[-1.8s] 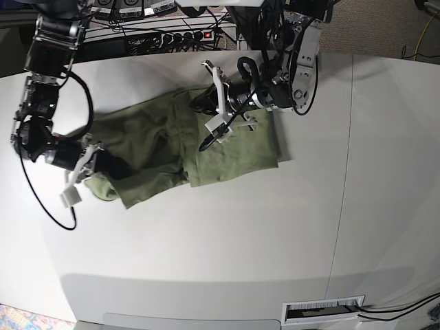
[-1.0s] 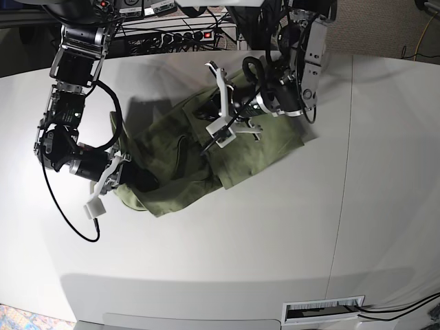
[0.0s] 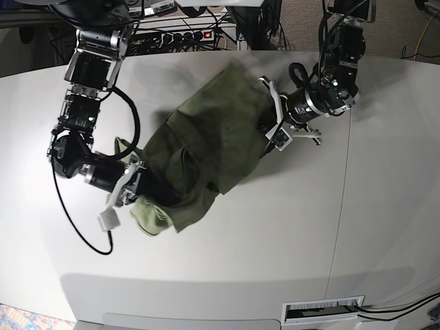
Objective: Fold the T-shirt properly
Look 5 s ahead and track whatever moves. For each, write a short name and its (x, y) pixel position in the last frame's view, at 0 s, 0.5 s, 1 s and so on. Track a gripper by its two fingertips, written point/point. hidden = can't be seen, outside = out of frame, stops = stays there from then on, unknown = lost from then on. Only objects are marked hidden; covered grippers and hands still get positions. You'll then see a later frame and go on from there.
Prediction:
olive green T-shirt: (205, 146) (215, 140) (223, 136) (227, 134) (230, 132) (236, 128) (240, 126) (241, 128) (241, 130) stops
robot's left gripper: (260, 132)/(259, 132) (251, 131)/(250, 131) (252, 131)/(251, 131) (252, 136)/(252, 135) (264, 132)/(263, 131) (267, 105)/(266, 104) (263, 103)/(262, 102) (269, 112)/(268, 111) stops
robot's right gripper: (174, 191)/(174, 192) (229, 171)/(228, 172) (251, 138)/(248, 143) (259, 144)/(257, 149) (253, 141)/(250, 146) (254, 139)/(251, 144) (270, 106)/(267, 113) (251, 130)/(249, 136) (268, 97)/(264, 111) (257, 142)/(251, 155) (255, 126)/(248, 139)

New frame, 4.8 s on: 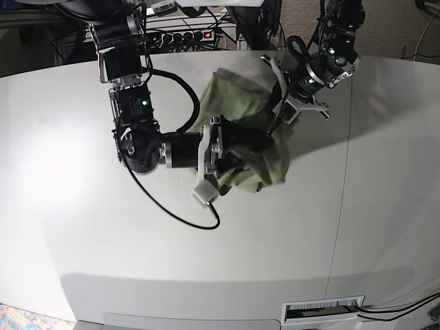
olive green T-shirt: (242, 131) (240, 133) (239, 134) (242, 136) (245, 139) (244, 138) (243, 139) stops
robot's left gripper: (267, 112)/(266, 111) (268, 113)/(268, 113) (271, 116)/(270, 115) (267, 135)/(267, 134) (272, 150)/(272, 149) (322, 154)/(320, 153) (280, 123)/(271, 116) (243, 114)/(231, 107) (245, 115)/(230, 105) (235, 121)/(220, 112) (217, 107)/(206, 99)
robot's right gripper: (266, 130)/(261, 143) (248, 155)/(238, 168) (184, 192)/(183, 192) (201, 142)/(201, 142) (239, 106)/(239, 107) (236, 136)/(236, 137) (194, 168)/(194, 168) stops

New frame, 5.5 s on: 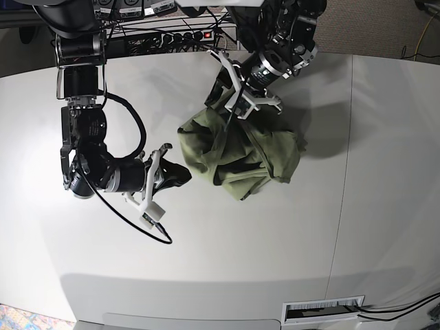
olive green T-shirt: (242, 143) (242, 143) (242, 143) (242, 143) (242, 143) (242, 143) (242, 143) (243, 142) (247, 138) (253, 134) (253, 131)
robot's left gripper: (219, 116)/(208, 107) (220, 118)/(219, 117) (244, 116)/(243, 115) (233, 120)/(216, 107) (231, 136)/(214, 125) (231, 138)/(213, 131) (227, 129)/(210, 122) (225, 124)/(224, 123) (270, 115)/(269, 114) (284, 92)/(283, 90) (264, 64)/(263, 63)
robot's right gripper: (184, 169)/(184, 169) (183, 169)/(183, 169) (179, 171)/(179, 171) (180, 172)/(180, 172) (180, 172)/(180, 172) (180, 172)/(180, 172) (180, 172)/(180, 172) (178, 173)/(178, 173) (176, 174)/(176, 174) (176, 174)/(176, 174) (180, 179)/(180, 179)

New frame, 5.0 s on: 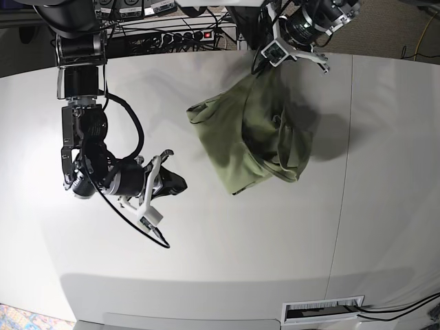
olive green T-shirt: (253, 131) (253, 133) (253, 133) (253, 133) (253, 133) (258, 138) (274, 146) (289, 147) stops
robot's left gripper: (264, 64)/(263, 63) (293, 101)/(282, 91) (318, 110)/(303, 101) (233, 96)/(232, 95) (209, 91)/(208, 90) (252, 96)/(252, 96) (310, 127)/(309, 126) (321, 164)/(320, 163) (352, 178)/(352, 177) (302, 137)/(301, 136) (291, 126)/(290, 126)
robot's right gripper: (180, 179)/(180, 179) (177, 190)/(177, 190) (191, 202)/(191, 202) (208, 206)/(208, 206) (230, 205)/(230, 205) (215, 176)/(215, 176) (216, 158)/(215, 158) (226, 127)/(225, 128) (227, 166)/(227, 166) (261, 182)/(261, 182) (279, 172)/(279, 172)

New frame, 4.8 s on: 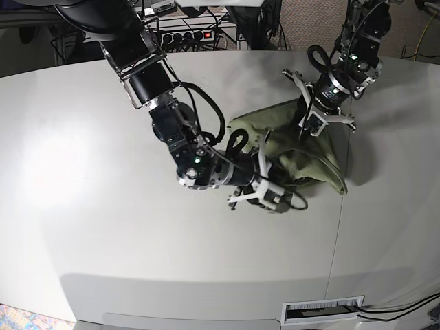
olive green T-shirt: (291, 148) (290, 152) (296, 160) (302, 169) (305, 174) (304, 174) (304, 174) (315, 178) (332, 183) (339, 185) (345, 186)
robot's left gripper: (293, 132)/(292, 131) (290, 118)/(289, 118) (297, 122)/(296, 121) (335, 160)/(335, 160) (317, 175)/(316, 174) (269, 180)/(268, 180) (254, 193)/(253, 192) (272, 191)/(271, 190) (286, 198)/(285, 197) (298, 205)/(297, 205) (289, 213)/(289, 212)
robot's right gripper: (276, 170)/(276, 170) (275, 196)/(275, 196) (238, 226)/(238, 227) (205, 231)/(205, 231) (196, 226)/(196, 226) (181, 230)/(181, 231) (181, 227)/(181, 227) (181, 225)/(181, 225) stops

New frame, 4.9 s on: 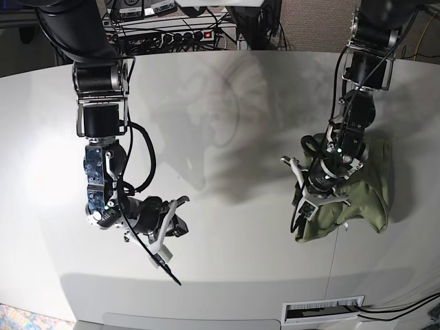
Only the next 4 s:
robot's left gripper: (298, 208)/(297, 207) (273, 181)/(272, 181) (296, 141)/(295, 140) (326, 88)/(325, 88) (327, 48)/(326, 47) (325, 16)/(324, 15) outside outside (304, 7)/(303, 7)
robot's right gripper: (182, 223)/(181, 223) (163, 190)/(162, 190) (149, 165)/(149, 166) (142, 117)/(142, 118) (123, 58)/(122, 58) (120, 3)/(119, 3) outside outside (172, 6)/(172, 6)

